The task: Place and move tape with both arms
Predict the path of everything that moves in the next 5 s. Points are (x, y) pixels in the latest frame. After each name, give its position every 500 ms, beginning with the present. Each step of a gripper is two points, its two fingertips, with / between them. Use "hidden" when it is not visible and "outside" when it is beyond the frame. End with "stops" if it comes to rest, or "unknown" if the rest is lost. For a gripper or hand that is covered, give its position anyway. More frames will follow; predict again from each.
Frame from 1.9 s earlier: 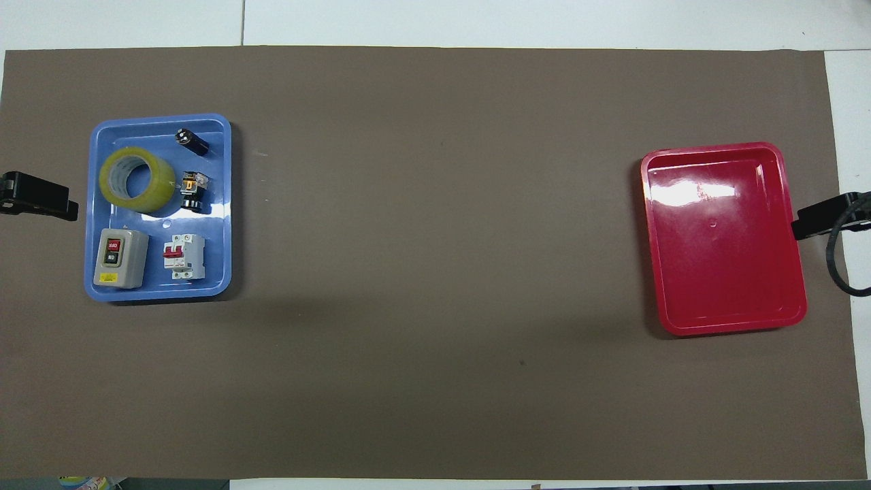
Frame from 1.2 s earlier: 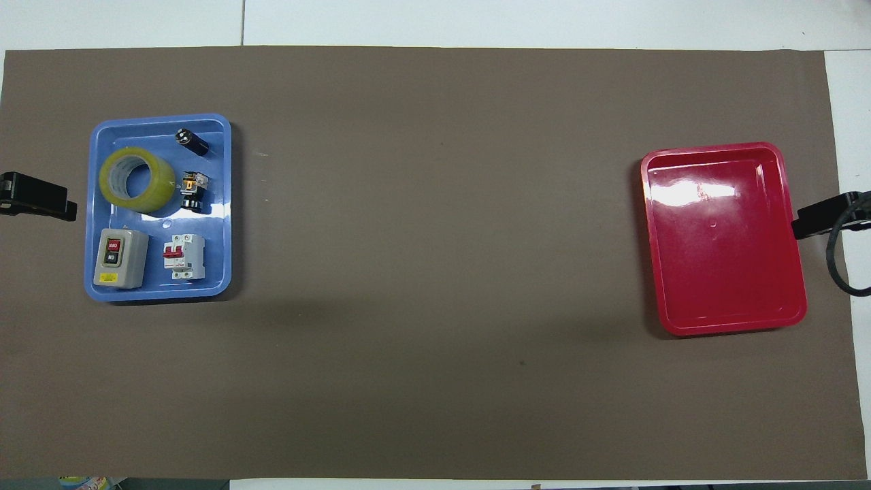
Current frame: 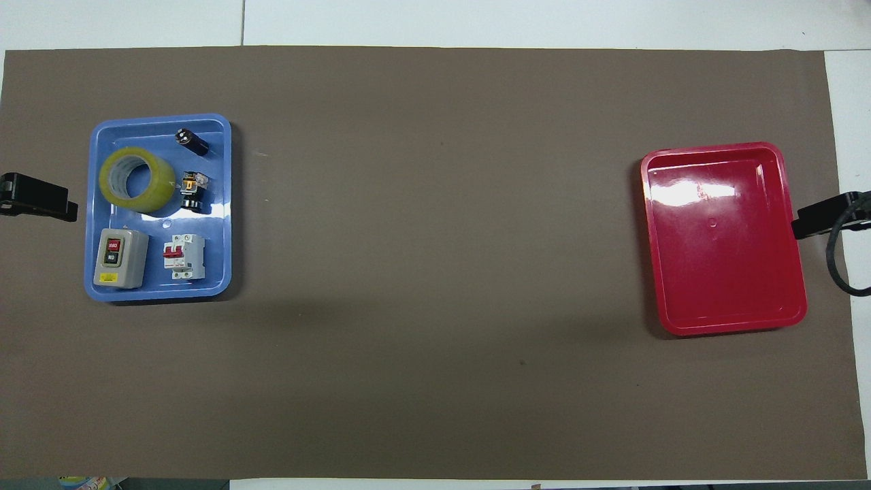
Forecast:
yellow tape roll: (137, 180) (137, 180) (137, 180) (137, 180) (137, 180) (137, 180) (139, 181) (108, 182) (253, 200) (393, 219) (432, 233)
robot's left gripper: (67, 211)/outside (67, 211)/outside (91, 177)/(25, 182) (90, 151)/(34, 165) (116, 173)/(69, 193) (132, 181)/(94, 202) (122, 191)/(112, 196) (84, 191)/(73, 195) (239, 201)/(228, 204) (377, 225)/(366, 229) (416, 237)/(406, 240)

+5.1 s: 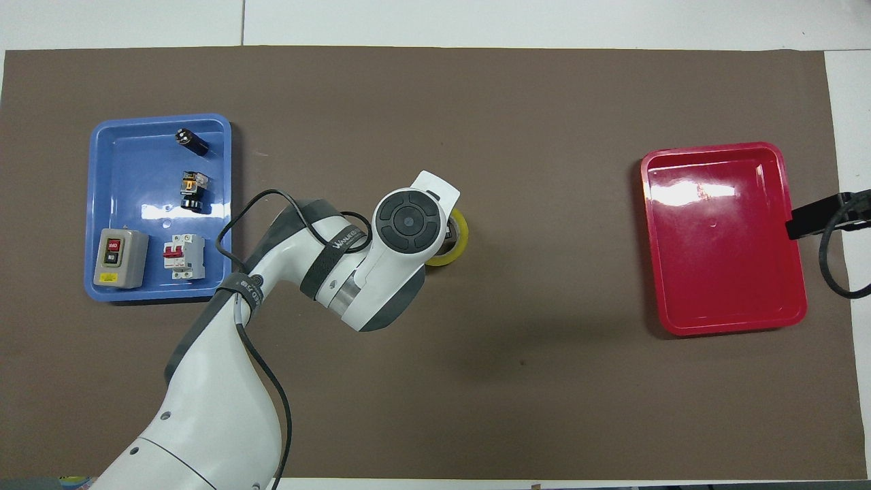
yellow tape roll: (437, 235) (435, 235) (435, 235) (435, 235) (436, 235) (436, 235) (460, 221) (631, 210) (726, 219) (726, 235) (720, 244)
robot's left gripper: (416, 238)/(406, 241) (421, 222)/(377, 232) (302, 210)/(244, 217) (151, 198)/(86, 209) (72, 210)/outside (77, 219)/(5, 223) (79, 219)/(6, 222) (78, 219)/(4, 221) (76, 220)/(1, 222) stops
robot's right gripper: outside/(795, 229) (862, 220)/(784, 233) (679, 210)/(610, 226) (502, 218)/(449, 224) (481, 229)/(433, 234) (468, 234)/(448, 236) (487, 223)/(476, 225) (663, 191)/(651, 195) (766, 203)/(757, 209) (752, 225)/(743, 230) (757, 223)/(735, 235)

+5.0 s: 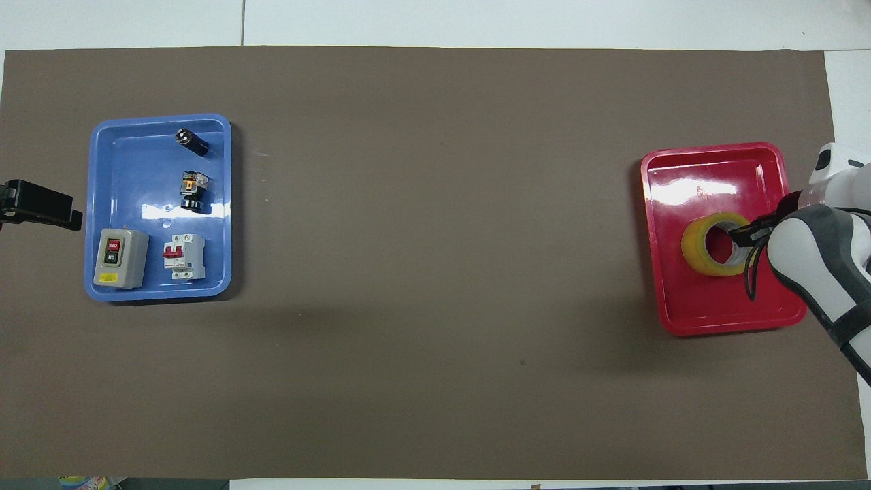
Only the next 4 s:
robot's right gripper: (757, 223)/(735, 235) (818, 188)/(768, 214) (859, 187)/(790, 204) (870, 238)/(794, 251) (867, 258)/(791, 270) outside/(799, 253) outside/(804, 244) outside/(824, 243) outside/(838, 237)

